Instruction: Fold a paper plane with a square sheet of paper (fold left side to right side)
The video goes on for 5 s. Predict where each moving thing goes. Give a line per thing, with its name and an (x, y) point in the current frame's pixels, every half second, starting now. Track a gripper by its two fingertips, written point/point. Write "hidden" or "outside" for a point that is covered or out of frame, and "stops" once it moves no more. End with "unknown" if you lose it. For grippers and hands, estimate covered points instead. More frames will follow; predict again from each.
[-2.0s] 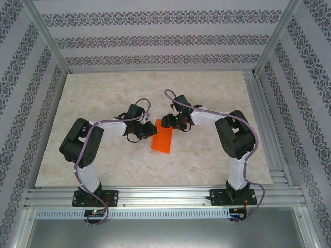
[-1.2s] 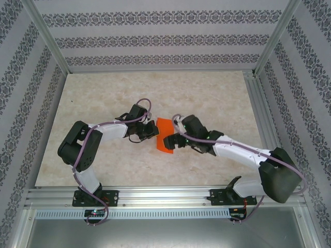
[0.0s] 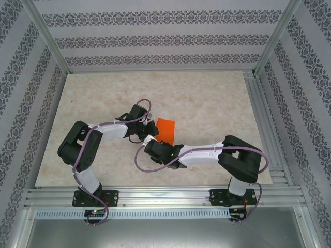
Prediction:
robot's left gripper: (158, 135)/(159, 135) (148, 130)/(155, 128) (159, 122)/(163, 120) (165, 126)/(168, 125) (165, 127)/(168, 126) (165, 127)/(168, 126) (165, 127)/(168, 126) (166, 127)/(168, 126) (166, 127)/(168, 126) (166, 127)/(169, 126) (161, 120)/(167, 118)
robot's right gripper: (157, 150)/(158, 148) (158, 149)/(158, 149) (157, 150)/(157, 150) (158, 150)/(158, 150) (162, 145)/(162, 145) (167, 142)/(167, 142) stops

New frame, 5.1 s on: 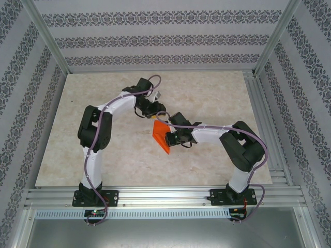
robot's left gripper: (158, 117)/(165, 115) (150, 131)/(154, 130) (162, 134)/(165, 132) (159, 138)/(162, 136) stops
robot's right gripper: (167, 142)/(167, 142) (167, 141)/(167, 141) (166, 141)/(166, 141) (165, 141)/(165, 141) (165, 141)/(165, 141) (167, 135)/(171, 135) (158, 150)/(161, 150) (158, 152)/(162, 152) (160, 149)/(163, 149) (161, 151)/(164, 151) (163, 152)/(164, 152)

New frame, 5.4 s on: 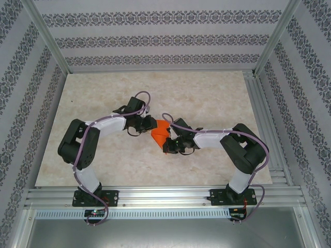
robot's left gripper: (154, 128)/(156, 127) (159, 141)/(160, 141) (162, 144)/(163, 143) (160, 143)/(162, 142) (154, 135)/(155, 134) (142, 126)/(143, 125) (156, 135)/(158, 135) (158, 138)/(159, 138) stops
robot's right gripper: (164, 152)/(164, 152) (164, 152)/(164, 152) (164, 152)/(164, 152) (164, 152)/(164, 152) (164, 152)/(164, 152) (164, 152)/(164, 152) (164, 152)/(164, 152) (165, 152)/(165, 152) (163, 149)/(163, 149) (165, 153)/(165, 153) (171, 158)/(171, 158)

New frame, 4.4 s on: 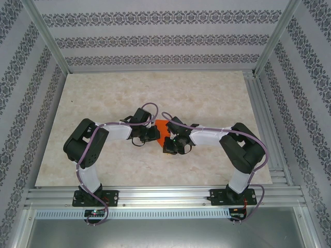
robot's left gripper: (158, 138)/(159, 138) (159, 138)/(160, 137) (159, 138)/(160, 137) (159, 138)/(160, 137) (159, 137)/(160, 137) (154, 123)/(159, 120) (146, 131)/(154, 127) (151, 135)/(157, 131) (156, 133)/(159, 132) stops
robot's right gripper: (165, 153)/(165, 153) (170, 157)/(170, 158) (162, 146)/(163, 147) (165, 150)/(165, 150) (174, 157)/(175, 158) (166, 136)/(168, 136) (165, 139)/(168, 140) (168, 139)/(170, 139) (168, 139)/(170, 139) (161, 140)/(168, 138) (164, 146)/(169, 143)

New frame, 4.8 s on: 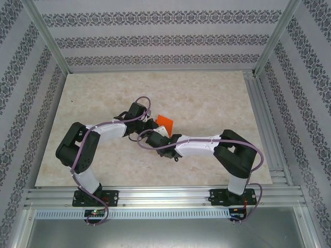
robot's left gripper: (157, 132)/(159, 131) (156, 131)/(158, 130) (153, 131)/(157, 129) (147, 118)/(156, 112) (149, 126)/(153, 122) (158, 131)/(160, 129) (161, 134)/(163, 132) stops
robot's right gripper: (163, 147)/(169, 144) (164, 145)/(169, 143) (166, 145)/(168, 144) (165, 145)/(166, 144) (166, 145)/(167, 144) (165, 143)/(166, 143) (165, 142)/(166, 142) (164, 143)/(167, 142) (167, 131)/(172, 132) (164, 134)/(171, 135) (161, 133)/(168, 134)

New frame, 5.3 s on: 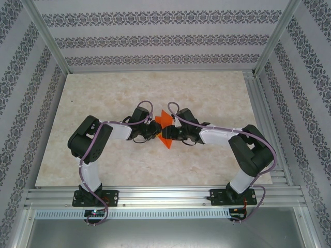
robot's right gripper: (162, 135)/(169, 135) (162, 141)/(171, 140) (163, 142)/(171, 140) (165, 142)/(170, 140) (166, 142)/(169, 141) (166, 141)/(168, 141) stops

